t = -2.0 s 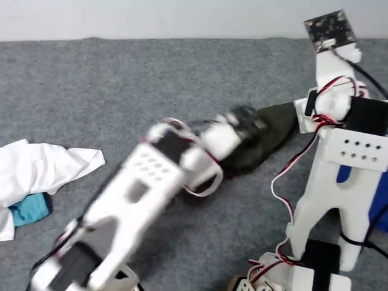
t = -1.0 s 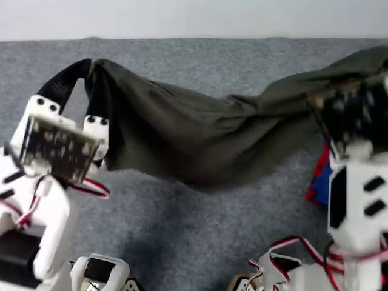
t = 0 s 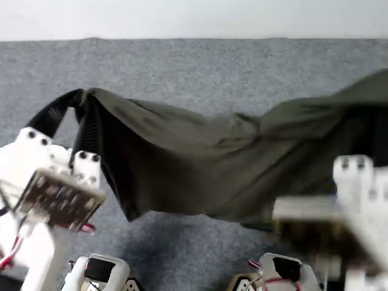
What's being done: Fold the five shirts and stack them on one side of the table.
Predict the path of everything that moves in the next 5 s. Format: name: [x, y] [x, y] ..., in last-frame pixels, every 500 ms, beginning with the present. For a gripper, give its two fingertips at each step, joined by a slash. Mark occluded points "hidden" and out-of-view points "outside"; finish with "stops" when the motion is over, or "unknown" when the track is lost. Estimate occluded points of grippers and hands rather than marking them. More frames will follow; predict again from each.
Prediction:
dark olive printed T-shirt: [236, 156] [220, 174] [218, 187] [219, 175] [209, 142] [207, 138] [209, 158] [213, 165] [211, 170] stops
left gripper: [82, 90]/[90, 93] [62, 106]/[71, 110] [101, 115]/[108, 118] [120, 101]/[126, 103] [118, 55]/[124, 59] [120, 58]/[125, 62] [127, 121]/[131, 123] [126, 159]/[130, 162] [116, 173]/[121, 176] [112, 187]/[116, 189] [110, 189]/[121, 196]
right gripper: [387, 72]/[387, 73] [370, 122]/[372, 124] [326, 107]/[331, 105] [316, 68]/[322, 66] [286, 34]/[291, 31] [274, 39]/[279, 37] [277, 90]/[282, 88] [288, 138]/[293, 136] [290, 171]/[295, 170] [295, 176]/[299, 175] [295, 177]/[310, 172]

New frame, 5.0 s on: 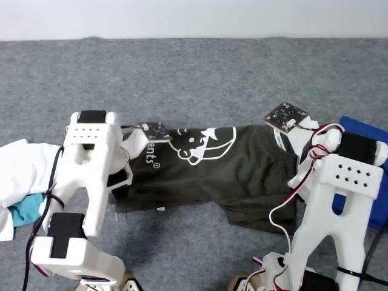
left gripper: [110, 189]/[121, 196] [111, 178]/[124, 185] [112, 167]/[127, 174] [110, 162]/[124, 169] [100, 157]/[113, 164] [96, 162]/[107, 167] [113, 189]/[120, 192] [118, 187]/[124, 190] [145, 172]/[150, 175] [212, 172]/[216, 177] [254, 189]/[258, 195]
right gripper: [295, 177]/[310, 172] [285, 168]/[300, 163] [275, 159]/[290, 155] [275, 158]/[289, 153] [285, 157]/[297, 152] [290, 152]/[300, 149] [291, 159]/[299, 157] [294, 159]/[301, 157] [300, 154]/[307, 152] [306, 151]/[313, 150] [308, 154]/[316, 152]

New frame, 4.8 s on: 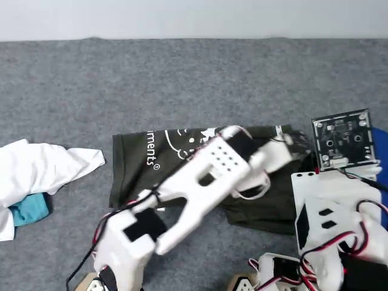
left gripper: [249, 179]/[253, 184] [261, 202]/[265, 212] [264, 208]/[267, 216] [264, 209]/[267, 214] [263, 200]/[266, 205] [253, 184]/[257, 190] [243, 167]/[249, 175] [247, 187]/[251, 193] [249, 201]/[252, 208] [242, 197]/[246, 203] [232, 188]/[236, 194]

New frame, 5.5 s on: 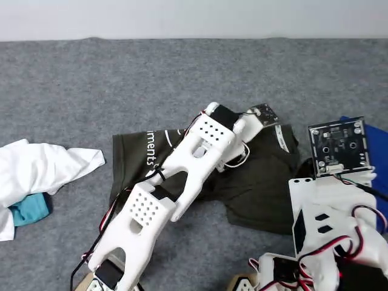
dark olive printed T-shirt: [211, 172] [211, 172] [211, 172] [211, 172] [211, 172] [211, 172] [211, 171] [210, 169] [207, 165] [205, 163] [204, 163]
left gripper: [215, 171]/[219, 176] [215, 175]/[219, 180] [214, 178]/[219, 183] [225, 185]/[229, 190] [245, 196]/[249, 204] [250, 211]/[253, 223] [254, 219]/[257, 231] [260, 216]/[264, 223] [261, 191]/[264, 195] [258, 169]/[262, 173] [257, 157]/[261, 161]

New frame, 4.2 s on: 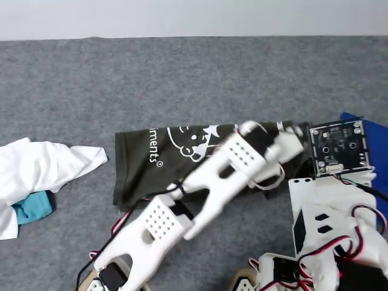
left gripper: [259, 176]/[263, 181] [258, 164]/[262, 169] [257, 152]/[261, 156] [255, 145]/[261, 152] [252, 141]/[262, 153] [242, 164]/[249, 173] [237, 168]/[243, 175] [242, 160]/[250, 168] [204, 159]/[218, 166] [156, 159]/[178, 164] [107, 159]/[137, 162]
right gripper: [306, 160]/[314, 158] [306, 162]/[314, 160] [305, 164]/[313, 162] [305, 165]/[313, 163] [305, 165]/[313, 163] [305, 165]/[313, 163] [305, 165]/[313, 163] [305, 165]/[313, 163] [303, 168]/[311, 166] [300, 173]/[308, 170] [297, 177]/[305, 175]

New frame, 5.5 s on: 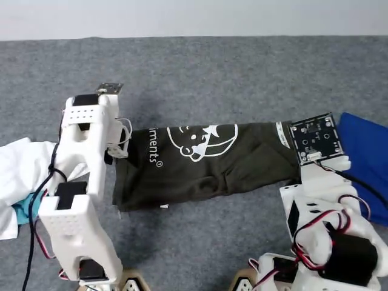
dark olive printed T-shirt: [203, 162] [203, 162] [199, 161] [192, 158] [185, 155] [197, 154] [210, 154] [216, 155] stops
left gripper: [108, 163]/[136, 168] [112, 167]/[136, 171] [117, 165]/[123, 166] [120, 146]/[125, 148] [122, 128]/[128, 130] [168, 128]/[177, 133] [214, 129]/[227, 137] [228, 120]/[246, 130] [164, 111]/[183, 118] [87, 136]/[104, 138] [53, 164]/[69, 164]
right gripper: [297, 177]/[305, 175] [297, 177]/[305, 175] [297, 177]/[305, 175] [297, 177]/[305, 175] [297, 177]/[305, 175] [296, 179]/[304, 176] [295, 180]/[303, 178] [295, 181]/[302, 179] [283, 175]/[291, 172] [256, 160]/[265, 155] [223, 143]/[237, 137]

